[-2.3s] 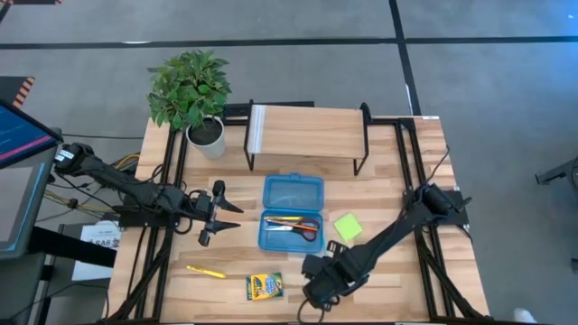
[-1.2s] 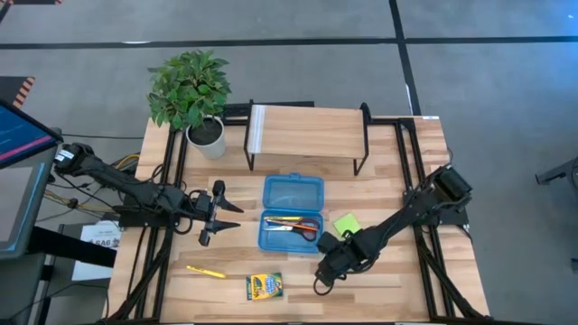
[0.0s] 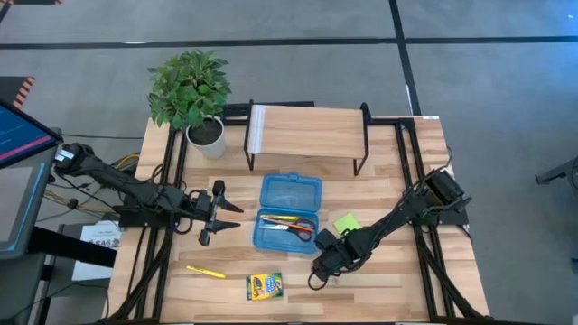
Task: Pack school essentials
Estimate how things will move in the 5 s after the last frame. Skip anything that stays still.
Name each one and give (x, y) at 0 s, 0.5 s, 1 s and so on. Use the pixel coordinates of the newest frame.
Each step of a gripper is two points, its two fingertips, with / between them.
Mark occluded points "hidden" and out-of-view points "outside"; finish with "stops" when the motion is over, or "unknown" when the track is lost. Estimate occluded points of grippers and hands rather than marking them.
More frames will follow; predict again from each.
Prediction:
robot's right gripper: (327, 259)/(330, 255) (343, 246)/(344, 245) (306, 226)/(306, 225) (286, 217)/(286, 216) (287, 220)/(287, 218) (286, 222)/(287, 215) (299, 219)/(301, 210) (321, 223)/(323, 214) (345, 222)/(351, 212) (339, 233)/(353, 217) (339, 236)/(353, 220)

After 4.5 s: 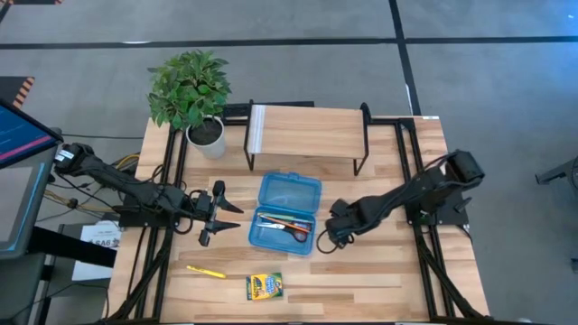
green sticky note pad: hidden hidden hidden hidden hidden (346, 227) (346, 227) (346, 224) (344, 219) (336, 217) (313, 218)
robot's right gripper: (339, 233)/(353, 217) (339, 236)/(353, 220) (341, 234)/(354, 220) (339, 234)/(349, 223) (341, 236)/(346, 223) (351, 242)/(348, 227) (352, 239)/(347, 226) (347, 231)/(347, 229) (343, 229)/(343, 229) (339, 222)/(339, 222) (317, 223)/(317, 223)

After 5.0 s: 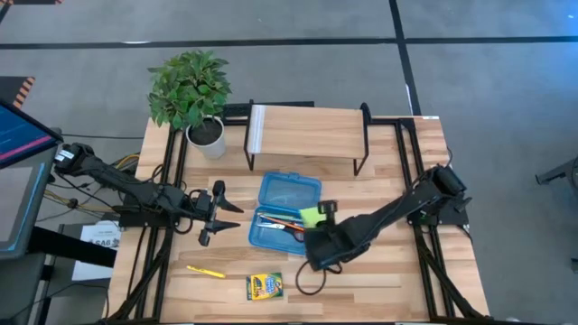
green sticky note pad: (313, 218) (302, 220) (294, 223) (299, 230) hidden hidden (296, 236) stops
robot's right gripper: (317, 223)/(317, 223) (295, 226)/(295, 226) (296, 233)/(296, 233) (300, 236)/(300, 236) (295, 235)/(296, 231) (288, 252)/(288, 243) (270, 291)/(267, 276) (266, 299)/(263, 271) (269, 297)/(266, 271) (272, 296)/(270, 270) (269, 287)/(269, 261)

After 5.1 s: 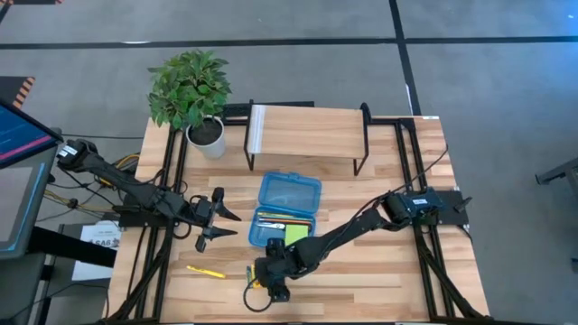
yellow crayon box: (265, 275) (265, 275) (266, 275) (266, 274) (266, 262) (265, 249) (275, 241) (287, 235) (291, 230) stops
robot's right gripper: (267, 289)/(266, 262) (268, 286)/(267, 259) (271, 286)/(270, 260) (273, 283)/(272, 262) (268, 282)/(267, 263) (267, 255)/(269, 236) (278, 259)/(279, 240) (287, 239)/(293, 222) (289, 242)/(295, 224) (292, 244)/(299, 222) (291, 229)/(299, 209)

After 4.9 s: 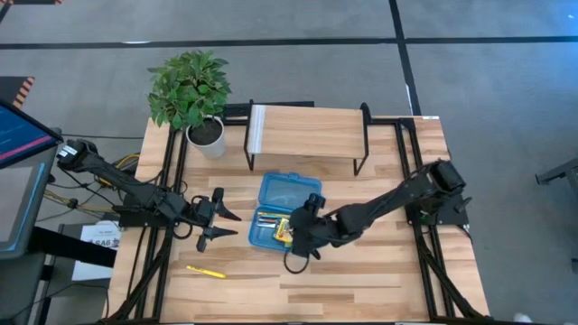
yellow pen: (206, 272) (206, 272) (206, 272) (206, 272) (206, 271) (210, 265) (232, 252) (257, 243) (271, 243) stops
robot's left gripper: (241, 221)/(238, 232) (239, 229)/(235, 240) (225, 250)/(220, 260) (215, 269)/(211, 281) (210, 264)/(208, 279) (209, 268)/(209, 269) (234, 250)/(234, 250) (260, 245)/(260, 245) (272, 241)/(272, 242) (275, 239)/(272, 247) (269, 233)/(265, 242)
robot's right gripper: (288, 232)/(295, 211) (300, 229)/(305, 214) (299, 229)/(303, 216) (298, 228)/(302, 216) (298, 228)/(302, 216) (298, 227)/(302, 215) (298, 227)/(302, 215) (296, 220)/(300, 210) stops

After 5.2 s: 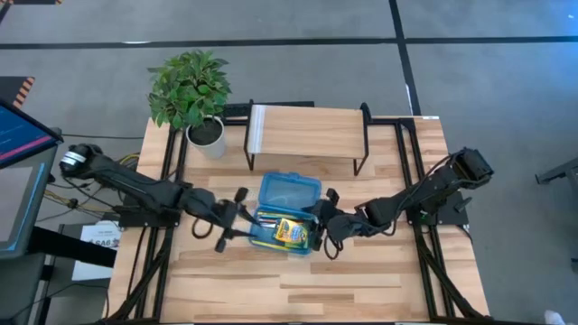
robot's left gripper: (262, 226)/(258, 235) (256, 207)/(254, 217) (253, 197)/(252, 206) (250, 189)/(251, 197) (246, 183)/(248, 190) (243, 179)/(246, 185) (249, 183)/(252, 189) (251, 185)/(254, 190) (260, 185)/(264, 191) (260, 188)/(263, 194) (260, 192)/(263, 199)
robot's right gripper: (297, 217)/(301, 208) (302, 205)/(307, 197) (310, 209)/(315, 202) (315, 204)/(319, 198) (314, 201)/(319, 196) (313, 194)/(319, 191) (317, 197)/(323, 194) (326, 199)/(332, 196) (323, 199)/(329, 196) (320, 196)/(326, 192) (320, 194)/(325, 191)

